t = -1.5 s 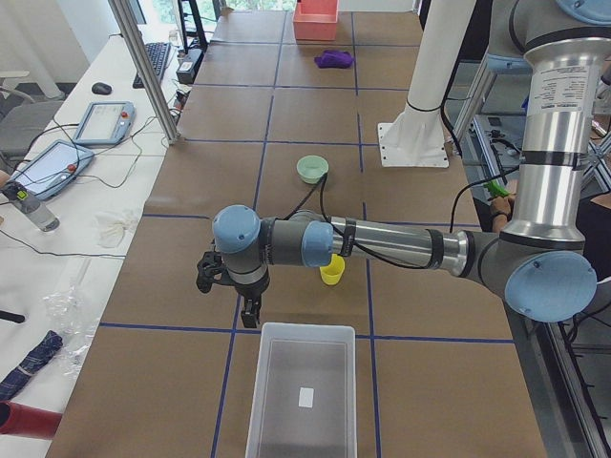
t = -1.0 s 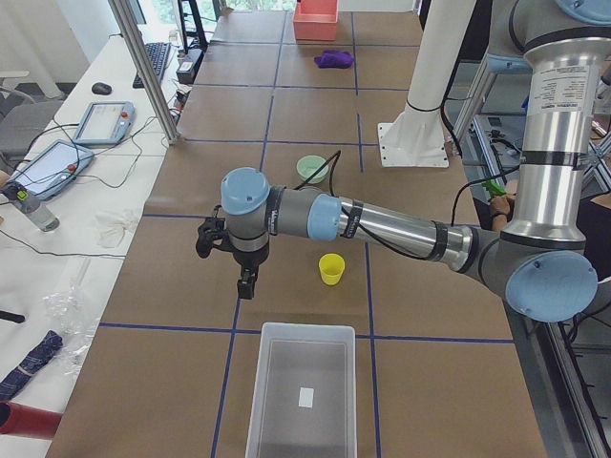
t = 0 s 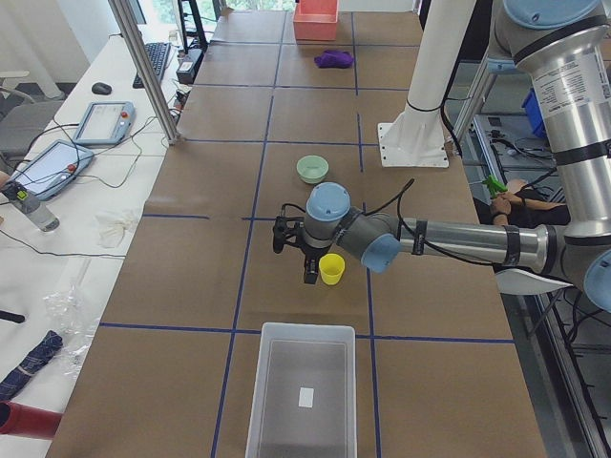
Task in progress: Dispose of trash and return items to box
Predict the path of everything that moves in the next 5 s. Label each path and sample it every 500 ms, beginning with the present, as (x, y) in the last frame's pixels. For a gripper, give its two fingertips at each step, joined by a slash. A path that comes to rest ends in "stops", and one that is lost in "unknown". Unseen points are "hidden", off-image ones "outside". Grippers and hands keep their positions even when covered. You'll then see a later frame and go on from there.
yellow cup: (331, 269) (331, 269) (331, 269) (331, 269) (331, 269) (331, 269) (332, 269) (333, 269) (330, 254) (321, 240) (302, 225)
left gripper: (309, 282)/(311, 268) (315, 285)/(316, 271) (320, 288)/(321, 273) (325, 291)/(325, 276) (330, 293)/(330, 277) (335, 296)/(335, 280) (337, 294)/(337, 283) (337, 288)/(337, 284) (333, 273)/(333, 269) (323, 257)/(323, 253) (301, 238)/(301, 234)

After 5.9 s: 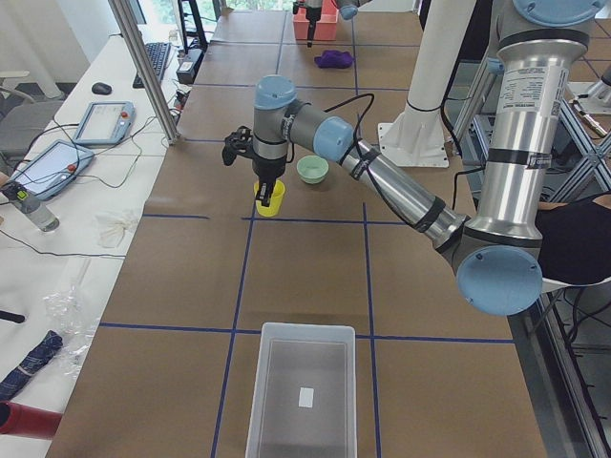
yellow cup: (269, 198) (259, 211) (249, 223) (248, 246) (256, 279) (264, 313) (277, 339) (298, 355) (307, 356) stops
purple cloth: (334, 59) (334, 59) (334, 59) (332, 56) (329, 50) (325, 44) (320, 36) (315, 26) (312, 16) (312, 11) (313, 9)
left gripper: (264, 205)/(264, 201) (252, 217)/(253, 213) (241, 229)/(242, 226) (238, 253)/(239, 249) (244, 288)/(245, 284) (249, 324)/(251, 319) (263, 355)/(264, 350) (288, 379)/(290, 375) (298, 382)/(298, 378) (290, 372)/(292, 364) (276, 357)/(280, 344)
right gripper: (309, 47)/(310, 41) (320, 53)/(320, 48) (330, 60)/(330, 55) (333, 58)/(333, 54) (330, 48)/(330, 44) (327, 38)/(327, 35) (323, 28)/(323, 25) (318, 17)/(318, 14) (315, 7)/(315, 4) outside outside

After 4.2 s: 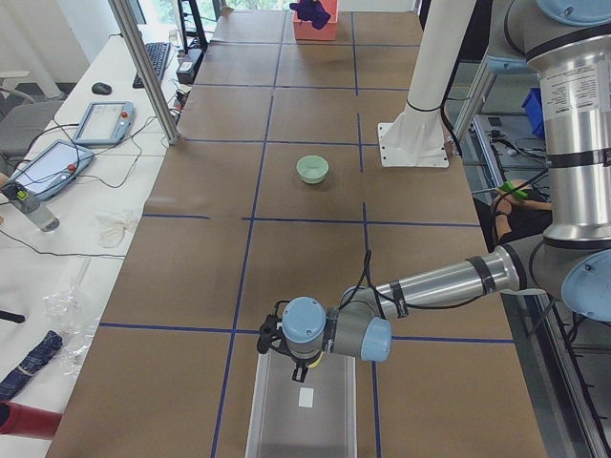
left gripper: (299, 381)/(300, 376) (285, 366)/(288, 356) (271, 352)/(276, 337) (262, 332)/(268, 313) (272, 288)/(277, 272) (282, 245)/(285, 230) (297, 212)/(298, 200) (309, 198)/(309, 186) (319, 184)/(319, 173) (319, 183)/(319, 176) (315, 182)/(315, 179)

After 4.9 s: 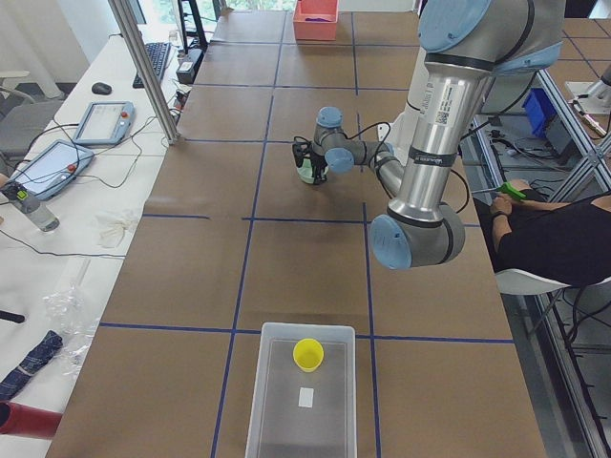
light green bowl: (312, 169) (300, 162) (288, 155) (274, 198) (259, 255) (252, 311) (269, 362) (285, 413) (291, 427) stops
left gripper: (318, 184)/(318, 180) (305, 177)/(305, 173) (293, 170)/(293, 167) (275, 216)/(276, 212) (256, 277)/(257, 273) (246, 335)/(247, 330) (263, 381)/(264, 376) (281, 427)/(282, 422) (275, 426)/(278, 408) (266, 387)/(270, 364) (262, 355)/(265, 334)

